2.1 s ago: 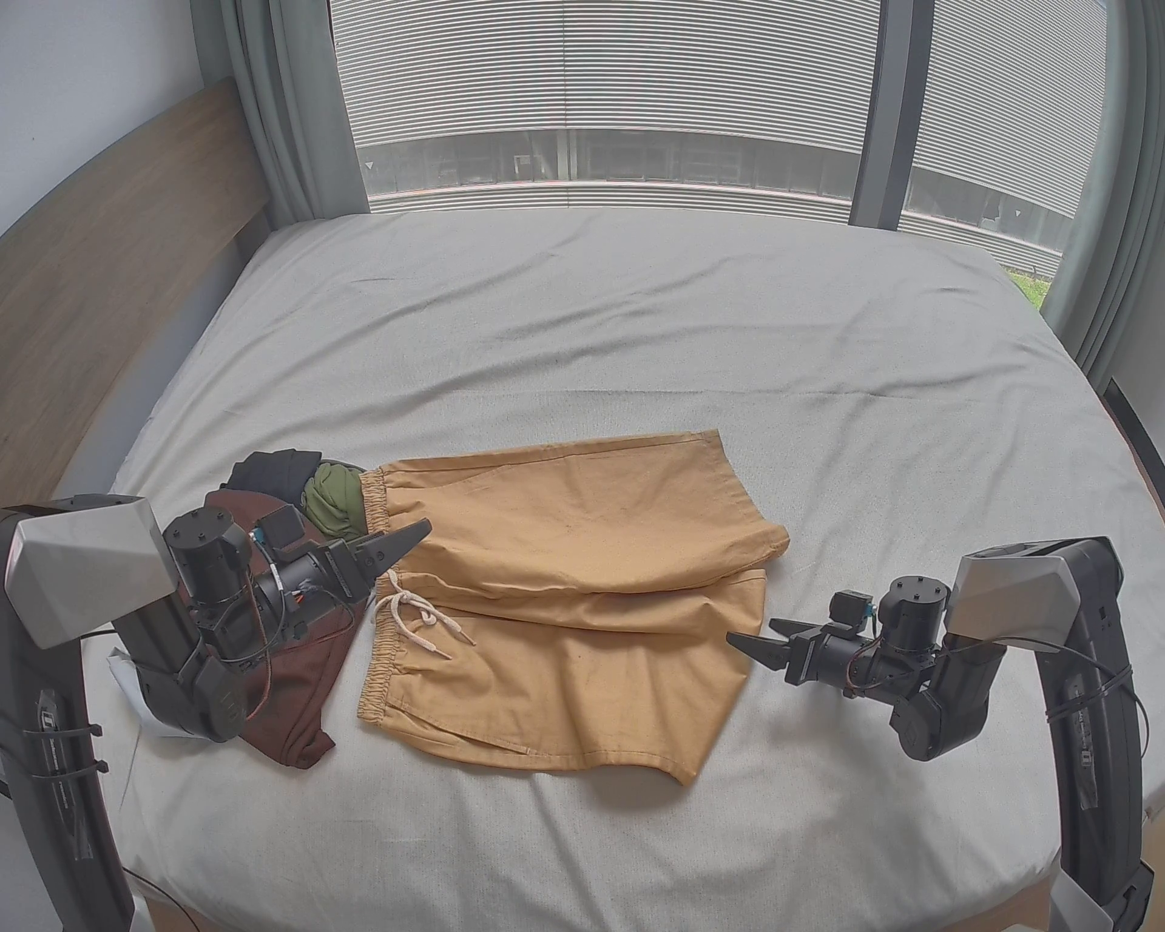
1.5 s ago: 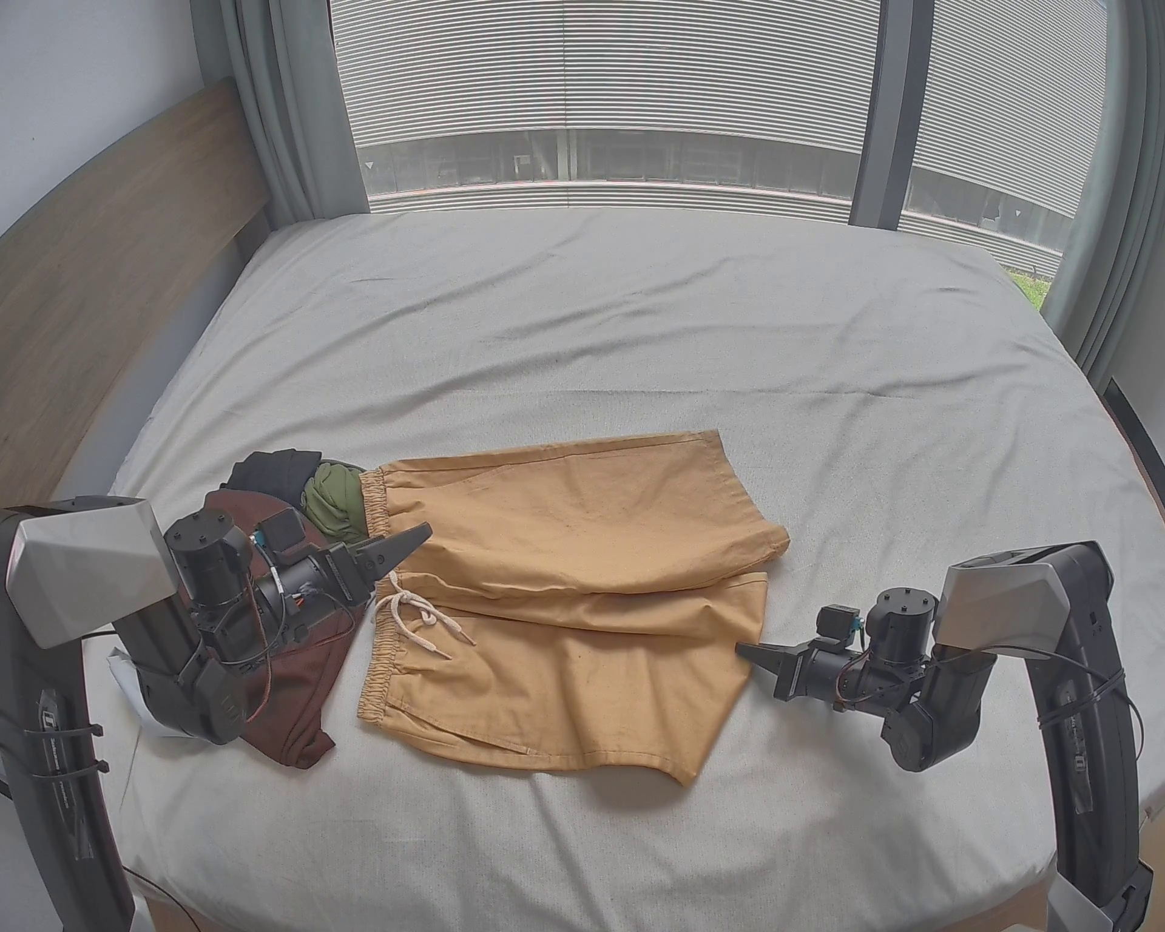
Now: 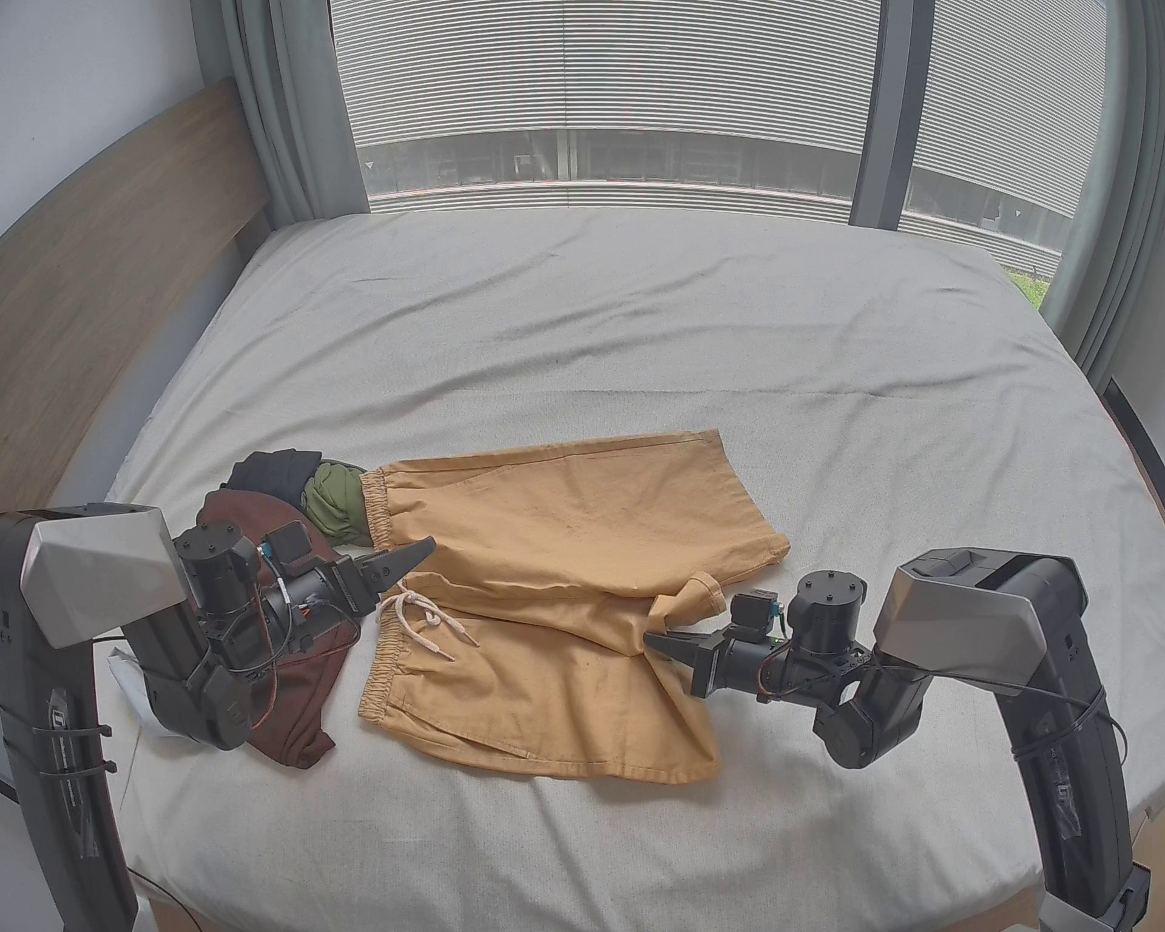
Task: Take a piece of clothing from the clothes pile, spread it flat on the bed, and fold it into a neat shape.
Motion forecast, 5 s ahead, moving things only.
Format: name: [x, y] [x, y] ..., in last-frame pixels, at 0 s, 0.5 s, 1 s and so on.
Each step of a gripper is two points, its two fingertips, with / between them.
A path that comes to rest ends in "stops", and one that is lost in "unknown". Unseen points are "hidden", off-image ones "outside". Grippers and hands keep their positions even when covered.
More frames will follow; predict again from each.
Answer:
robot's right gripper: [649, 631]/[651, 630] [635, 645]/[643, 641] [628, 669]/[673, 639] [672, 696]/[717, 670] [659, 758]/[704, 725] [644, 771]/[690, 730] [636, 748]/[682, 708] [596, 720]/[642, 684] [623, 732]/[672, 704] [644, 703]/[691, 682] [655, 728]/[702, 708]

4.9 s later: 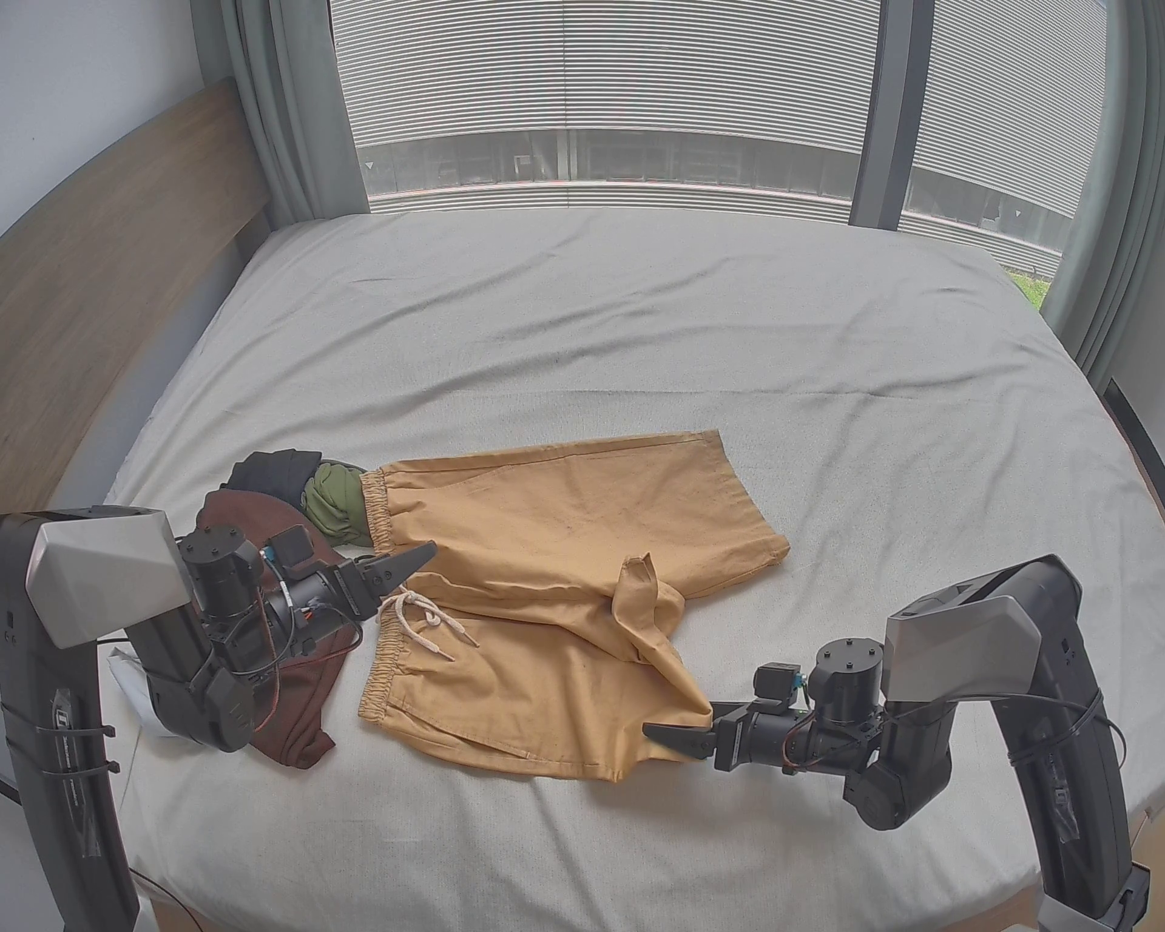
robot's right gripper: [647, 724]/[694, 705] [685, 735]/[734, 696] [689, 785]/[734, 729] [676, 760]/[713, 717] [726, 710]/[729, 707] [783, 675]/[786, 673] [791, 667]/[794, 665] [788, 670]/[799, 665] [811, 643]/[874, 623] [788, 581]/[852, 565] [673, 526]/[732, 522]

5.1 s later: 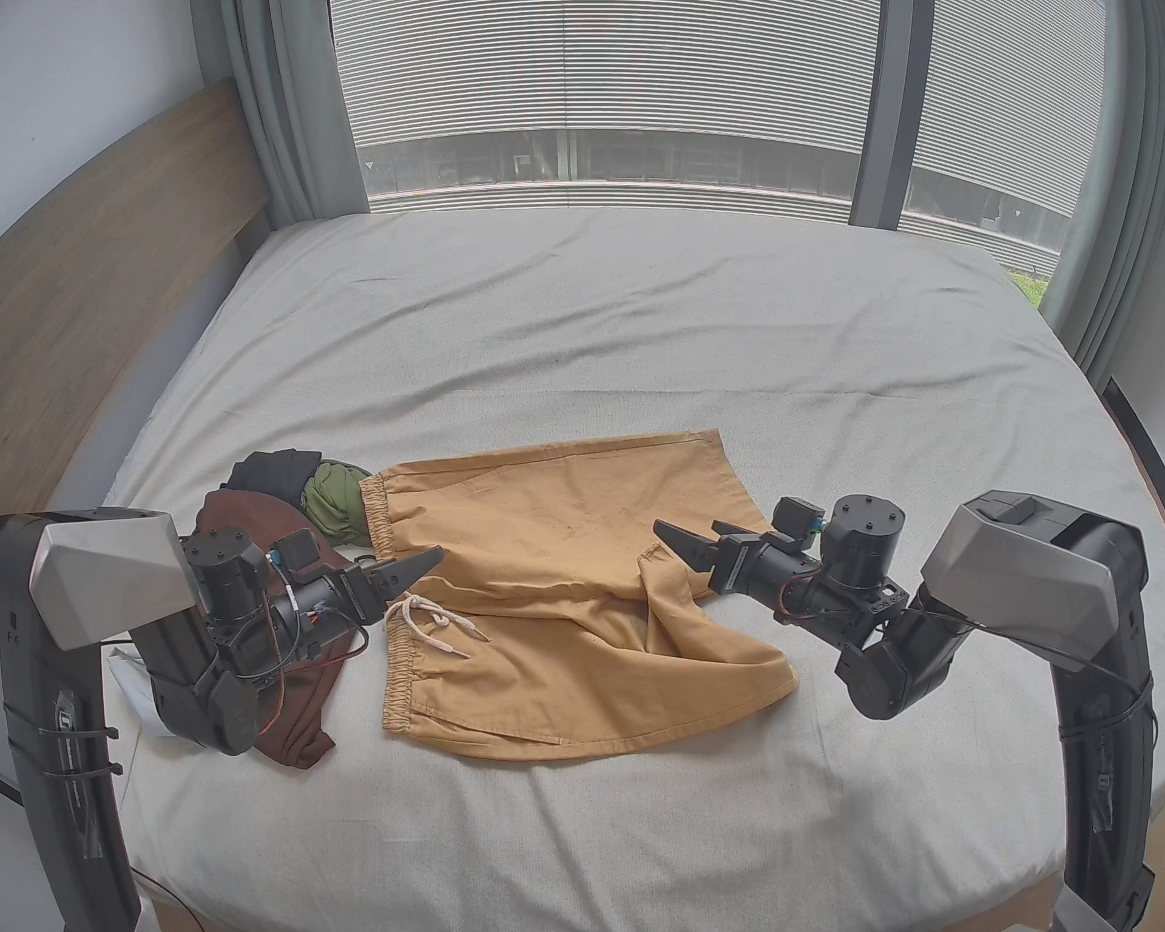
robot's left gripper: [395, 560]/[438, 552] [396, 560]/[439, 551] [395, 560]/[439, 551] [396, 561]/[439, 552] [397, 561]/[440, 552] [398, 561]/[442, 552] [398, 561]/[442, 553] [398, 561]/[442, 553] [399, 561]/[443, 553] [396, 571]/[440, 562] [398, 609]/[441, 607]
robot's right gripper: [661, 521]/[718, 521] [631, 536]/[686, 538] [623, 540]/[676, 541] [651, 547]/[654, 547] [662, 537]/[665, 537] [624, 555]/[680, 552] [619, 558]/[664, 554] [655, 558]/[658, 558] [742, 554]/[744, 554] [790, 558]/[792, 558] [785, 542]/[799, 541]

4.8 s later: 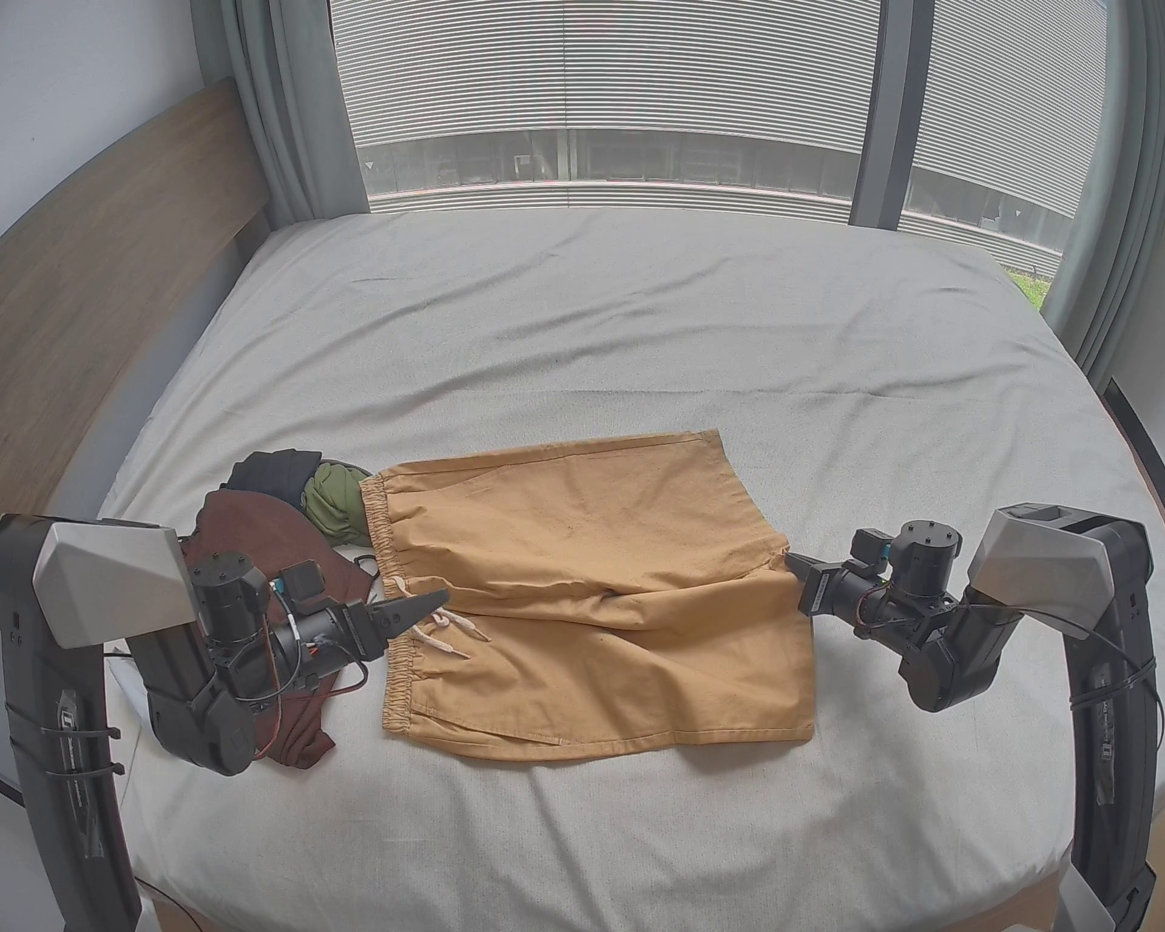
robot's left gripper: [402, 597]/[444, 592] [385, 635]/[428, 633] [373, 676]/[418, 670] [375, 711]/[422, 701] [386, 707]/[433, 699] [404, 706]/[415, 704] [405, 706]/[408, 706] [395, 703]/[398, 702] stops
robot's right gripper: [789, 554]/[792, 554] [777, 535]/[833, 534] [788, 585]/[836, 590] [796, 580]/[843, 586] [797, 578]/[844, 583] [797, 577]/[845, 583] [795, 608]/[843, 611] [788, 683]/[837, 679] [772, 720]/[820, 715] [746, 730]/[793, 731] [753, 713]/[791, 723]

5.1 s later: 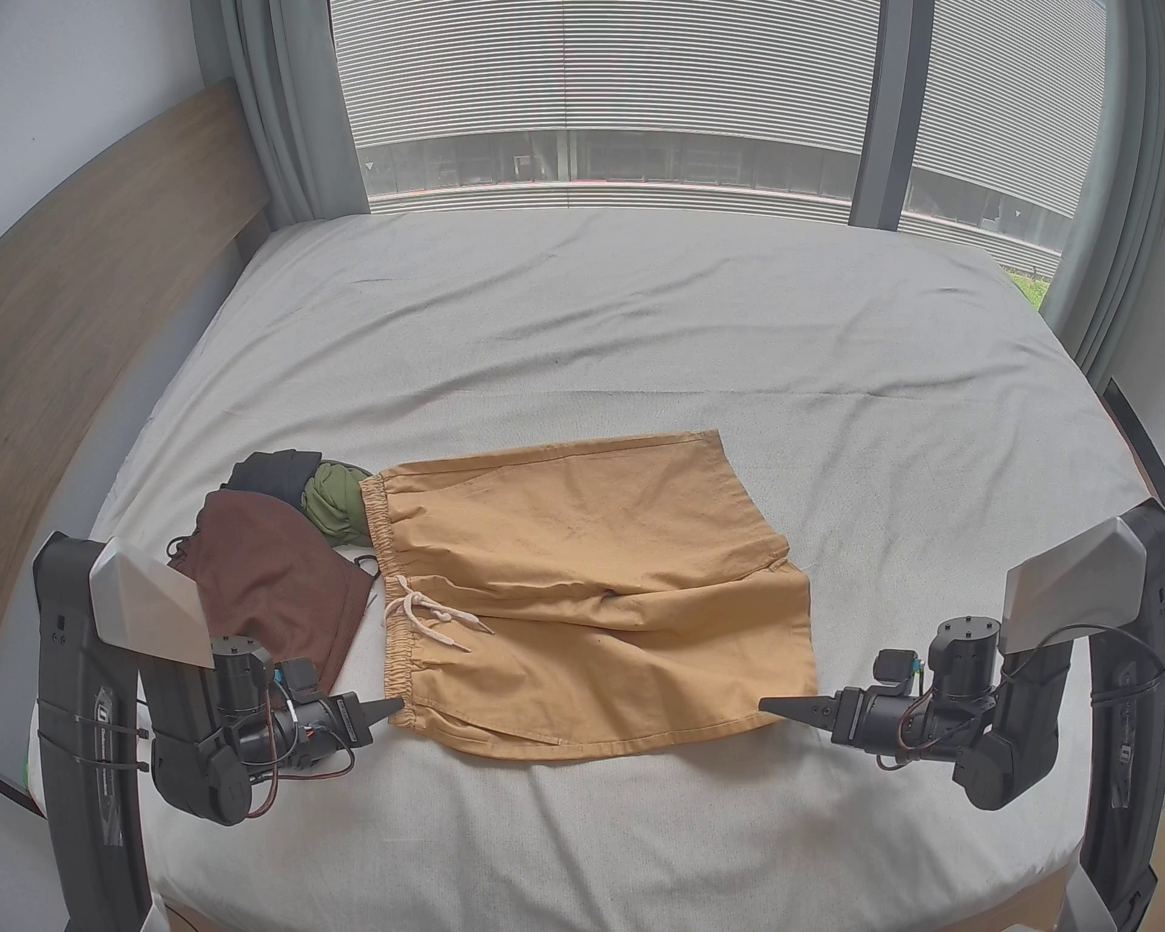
tan drawstring shorts: [586, 597] [587, 598] [588, 599] [588, 599] [588, 604] [589, 623] [593, 642] [593, 653] [592, 644] [590, 626] [590, 600]
robot's left gripper: [397, 700]/[400, 699] [397, 701]/[400, 700] [399, 703]/[402, 702] [399, 703]/[402, 702] [398, 718]/[401, 717] [397, 741]/[400, 740] [396, 776]/[398, 776] [393, 807]/[396, 807] [395, 778]/[398, 778] [395, 710]/[398, 710] [391, 685]/[393, 684]
robot's right gripper: [762, 702]/[798, 714] [782, 677]/[817, 692] [788, 677]/[822, 692] [806, 691]/[808, 692] [810, 708]/[811, 709] [822, 743]/[824, 743] [846, 767]/[848, 766] [847, 785]/[850, 785] [851, 726]/[853, 726] [850, 621]/[851, 621] [844, 543]/[846, 544]

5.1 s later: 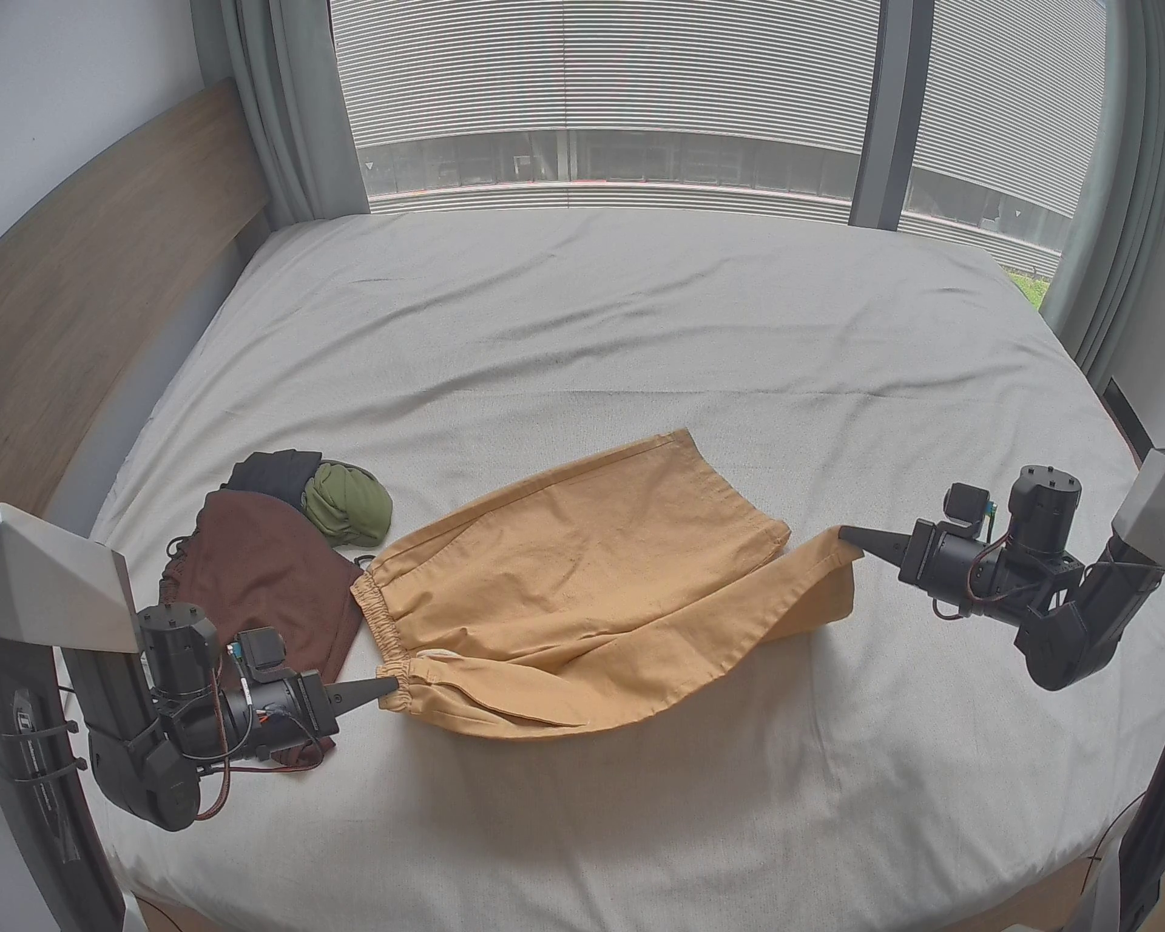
tan drawstring shorts: [590, 595] [590, 573] [590, 564] [590, 557] [587, 553] [585, 550] [583, 549] [580, 548] [579, 552] [572, 561] [572, 561]
robot's left gripper: [390, 681]/[392, 681] [381, 638]/[384, 636] [383, 610]/[385, 607] [381, 597]/[383, 595] [369, 588]/[371, 585] [362, 581]/[364, 578] [355, 582]/[357, 579] [348, 581]/[350, 579] [340, 591]/[354, 571] [325, 595]/[359, 550] [338, 597]/[376, 554]
robot's right gripper: [843, 528]/[845, 529] [838, 483]/[840, 485] [826, 440]/[828, 441] [794, 409]/[796, 410] [765, 390]/[767, 391] [755, 398]/[757, 400] [734, 395]/[736, 396] [725, 400]/[728, 401] [722, 398]/[724, 399] [706, 360]/[754, 378] [712, 427]/[764, 449]

